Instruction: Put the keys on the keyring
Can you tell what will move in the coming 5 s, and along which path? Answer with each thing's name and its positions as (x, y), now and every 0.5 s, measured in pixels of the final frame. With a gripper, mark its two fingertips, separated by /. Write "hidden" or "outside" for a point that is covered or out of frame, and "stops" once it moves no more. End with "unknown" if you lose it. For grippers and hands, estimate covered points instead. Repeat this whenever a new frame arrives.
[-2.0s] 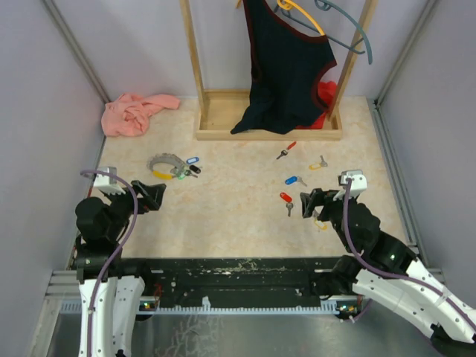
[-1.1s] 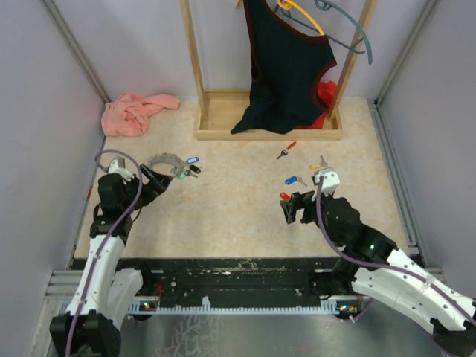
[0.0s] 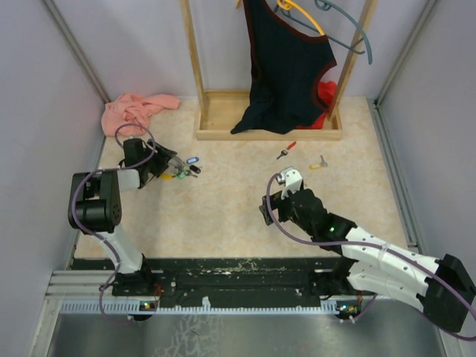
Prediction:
large metal keyring with tagged keys: (173, 166) (177, 164) (190, 168) (219, 194) (224, 206) (224, 207) (224, 207) (224, 209) (230, 211) stops
robot's left gripper: (167, 165)/(175, 153) (174, 159)/(176, 153) (192, 167)/(194, 164) (224, 195)/(227, 193) (211, 206)/(218, 204) (199, 210)/(208, 206) (200, 209)/(209, 205) (202, 209)/(210, 204) (204, 212)/(211, 207) (211, 214)/(217, 208) (213, 212)/(219, 207)
robot's right gripper: (260, 206)/(282, 195) (261, 207)/(283, 196) (260, 208)/(282, 197) (259, 211)/(280, 200) (248, 211)/(267, 199) (228, 204)/(242, 194) (219, 199)/(229, 192) (225, 198)/(228, 196) (232, 195)/(233, 194) (232, 192)/(232, 192) (228, 188)/(228, 188)

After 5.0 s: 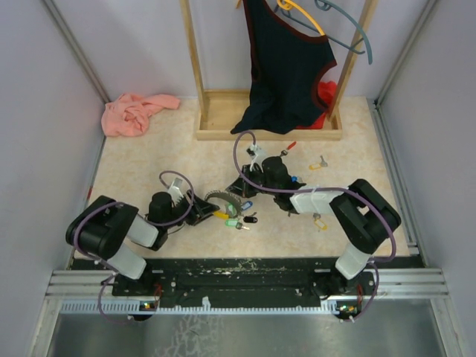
large metal keyring with tagged keys: (228, 208) (228, 206) (229, 208) (231, 208) (229, 200) (220, 187) (218, 178) (222, 181) (225, 182) (227, 183) (229, 184)
robot's left gripper: (214, 212)/(219, 207) (217, 213)/(219, 211) (214, 210)/(218, 207) (217, 214)/(218, 214) (215, 188)/(215, 188) (209, 179)/(209, 179) (208, 171)/(208, 171) (214, 173)/(214, 173) (218, 174)/(218, 174) stops
robot's right gripper: (228, 188)/(228, 188) (228, 186)/(229, 186) (228, 189)/(229, 189) (229, 192)/(230, 192) (235, 185)/(239, 183) (243, 193)/(250, 186) (238, 203)/(243, 193) (234, 197)/(237, 192) (234, 197)/(236, 193) (235, 195)/(237, 192) (236, 193)/(237, 191)

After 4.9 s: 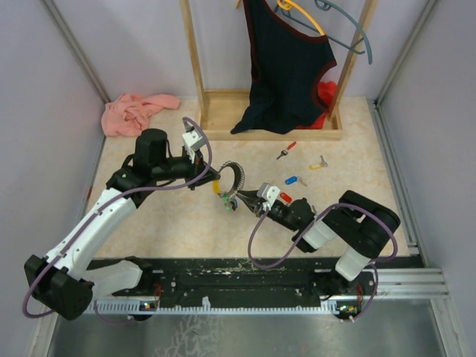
large metal keyring with tagged keys: (229, 184) (228, 184) (227, 188) (224, 203) (230, 208) stops
robot's left gripper: (220, 176)/(220, 176) (220, 175)/(220, 175) (216, 181)/(216, 181) (206, 202)/(213, 203) (201, 201)/(211, 203) (218, 198)/(224, 208) (227, 200)/(231, 211) (232, 199)/(233, 205) (233, 202)/(234, 205) stops
robot's right gripper: (236, 193)/(237, 191) (236, 193)/(237, 192) (240, 196)/(241, 196) (240, 201)/(240, 200) (238, 201)/(238, 200) (239, 197)/(239, 196) (237, 197)/(237, 197) (235, 199)/(236, 198) stops

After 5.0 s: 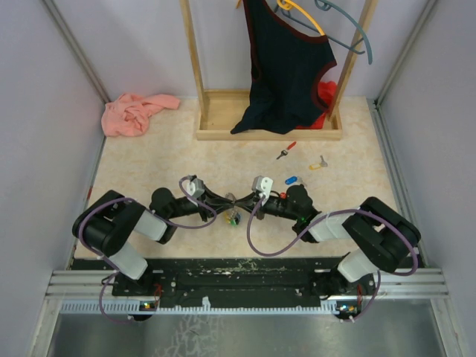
robot's left gripper: (234, 203)/(234, 205) (234, 202)/(234, 202) (234, 195)/(234, 195) (236, 200)/(236, 200) (237, 201)/(237, 201) (237, 202)/(237, 202) (236, 198)/(236, 201) (236, 199)/(237, 202) (237, 201)/(237, 201) (234, 198)/(234, 198) (231, 194)/(231, 194)
robot's right gripper: (234, 202)/(234, 201) (234, 201)/(235, 200) (240, 200)/(243, 194) (239, 201)/(241, 194) (237, 201)/(238, 196) (238, 200)/(238, 199) (238, 200)/(238, 199) (238, 200)/(238, 199) (237, 200)/(237, 199) (238, 200)/(241, 193) (253, 191)/(272, 179)

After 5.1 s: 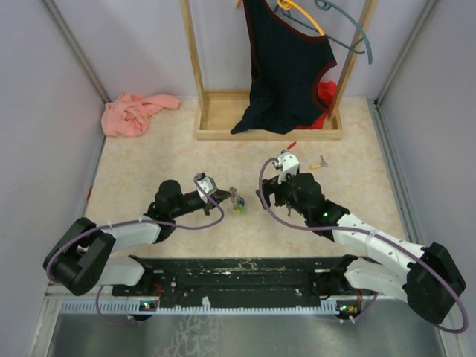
large metal keyring with tagged keys: (237, 201) (236, 200) (235, 199) (235, 199) (235, 199) (237, 199) (237, 200) (237, 201) (238, 204) (238, 210) (238, 211)
key with red tag: (287, 203) (287, 203) (287, 203) (287, 203) (287, 203) (288, 203) (285, 198) hidden (263, 197) (253, 208) (253, 207)
robot's left gripper: (231, 194)/(231, 194) (231, 194)/(231, 194) (229, 193)/(229, 193) (229, 193)/(229, 193) (230, 193)/(230, 193) (230, 194)/(230, 194) (231, 194)/(231, 194) (232, 197)/(232, 197) (232, 199)/(232, 199) (234, 204)/(234, 204) (235, 207)/(235, 207)
robot's right gripper: (257, 190)/(278, 180) (274, 189)/(296, 186) (285, 198)/(294, 198) (287, 203)/(293, 202) (287, 200)/(291, 200) (288, 201)/(291, 200) (288, 196)/(289, 195) (275, 184)/(276, 184) (258, 188)/(259, 188) (248, 206)/(248, 205) (247, 202)/(247, 202)

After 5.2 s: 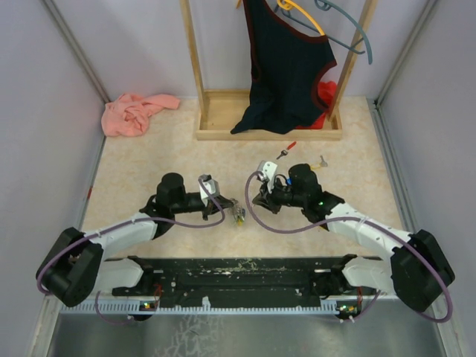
key with red tag: (255, 204) (268, 207) (267, 206) (267, 205) (267, 205) (267, 205) hidden (252, 194) (244, 199) (241, 202) (240, 204)
robot's right gripper: (253, 200)/(253, 200) (267, 202)/(267, 201) (264, 198)/(264, 198) (261, 197)/(264, 195) (264, 198)/(266, 196) (265, 197)/(265, 197) (262, 189)/(262, 188) (252, 189)/(253, 188) (242, 199)/(242, 199) (240, 200)/(240, 199) (239, 202)/(239, 201)

